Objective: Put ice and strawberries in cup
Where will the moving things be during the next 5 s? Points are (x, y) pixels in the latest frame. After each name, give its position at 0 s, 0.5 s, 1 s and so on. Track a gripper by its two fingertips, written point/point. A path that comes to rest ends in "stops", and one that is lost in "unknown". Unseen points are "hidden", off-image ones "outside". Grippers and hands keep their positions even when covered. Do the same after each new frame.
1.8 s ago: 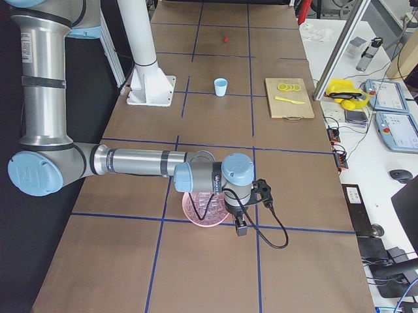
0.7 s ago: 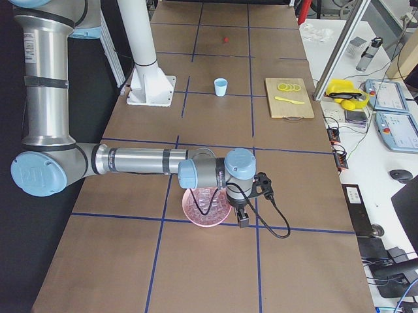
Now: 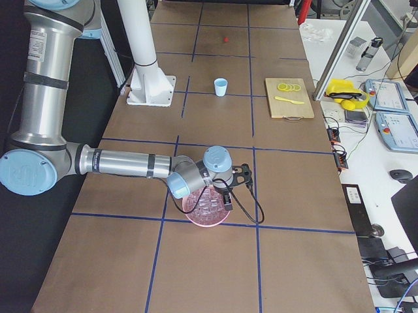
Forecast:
clear ice cube: (215, 207) (215, 207) (215, 207) (215, 207) (215, 206) (219, 193) (227, 169) (235, 145) (232, 113) (222, 85) (220, 83)
left gripper: (229, 210)/(225, 200) (222, 209)/(218, 200) (218, 209)/(215, 201) (218, 208)/(214, 203) (217, 207)/(213, 205) (221, 194)/(217, 193) (228, 170)/(225, 168) (236, 147)/(233, 144) (233, 114)/(231, 111) (222, 86)/(221, 83) (220, 84)/(219, 80)

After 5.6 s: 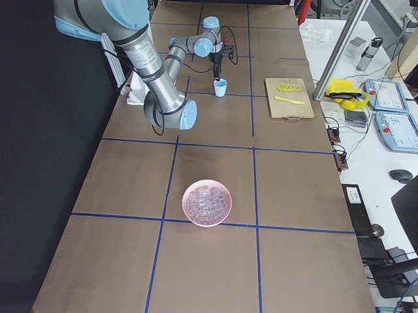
left gripper: (218, 81)/(217, 77) (220, 79)/(219, 74) (227, 99)/(222, 92) (234, 122)/(225, 112) (241, 146)/(228, 133) (236, 164)/(219, 151) (228, 180)/(208, 168) (225, 188)/(204, 177) (222, 196)/(200, 186) (219, 203)/(197, 195) (215, 204)/(198, 198)

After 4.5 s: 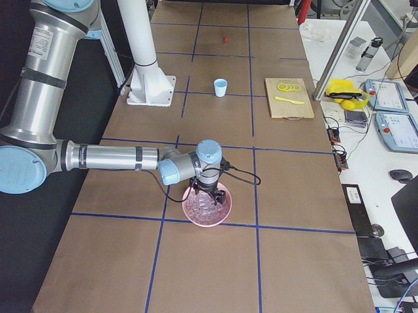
clear ice cube: (204, 203) (204, 203) (204, 203) (207, 198) (217, 187) (223, 163) (228, 137) (233, 111) (227, 100) (222, 88) hidden
left gripper: (219, 203)/(197, 195) (215, 204)/(198, 198) (211, 204)/(200, 200) (211, 200)/(203, 197) (220, 189)/(213, 185) (226, 165)/(221, 161) (229, 139)/(227, 135) (233, 113)/(233, 109) (228, 101)/(227, 97) (222, 89)/(221, 85) (222, 85)/(220, 80)

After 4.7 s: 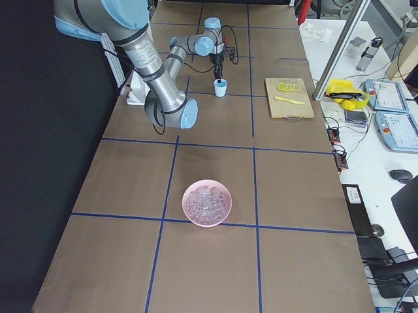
left gripper: (219, 83)/(218, 80) (224, 86)/(222, 81) (226, 100)/(224, 93) (225, 133)/(222, 125) (224, 167)/(219, 158) (221, 189)/(215, 181) (217, 208)/(212, 201) (212, 216)/(207, 208) (210, 217)/(205, 212) (209, 217)/(205, 215) (212, 209)/(208, 209)

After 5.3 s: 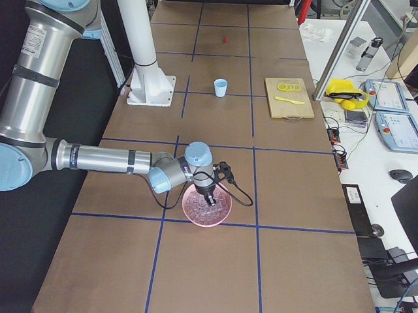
clear ice cube: (212, 204) (230, 175) (240, 141) (234, 95) (226, 84) (221, 81) (219, 82) hidden hidden hidden hidden
left gripper: (214, 205)/(210, 205) (232, 176)/(228, 176) (242, 141)/(239, 141) (234, 97)/(234, 94) (226, 86)/(226, 83) (221, 82)/(220, 79) (224, 83)/(223, 79) (234, 85)/(234, 79) (251, 108)/(248, 99) (256, 144)/(252, 132) (235, 188)/(232, 176)

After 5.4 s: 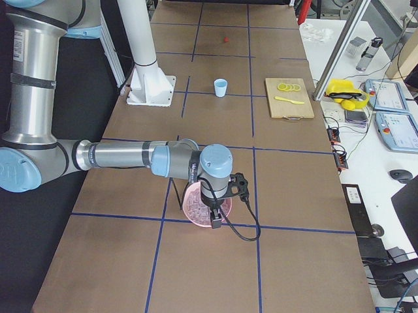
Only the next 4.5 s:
red strawberry: (226, 40) (226, 40) (226, 40) (226, 40) (226, 40) (226, 40) (226, 39) (227, 39) (226, 45) (226, 50)
right gripper: outside (239, 8)/(239, 4) (233, 22)/(233, 18) (228, 36)/(228, 31) (225, 42)/(226, 37) (225, 42)/(226, 38) (226, 40)/(226, 38) (227, 40)/(227, 38) (226, 46)/(226, 43) (226, 52)/(226, 49)

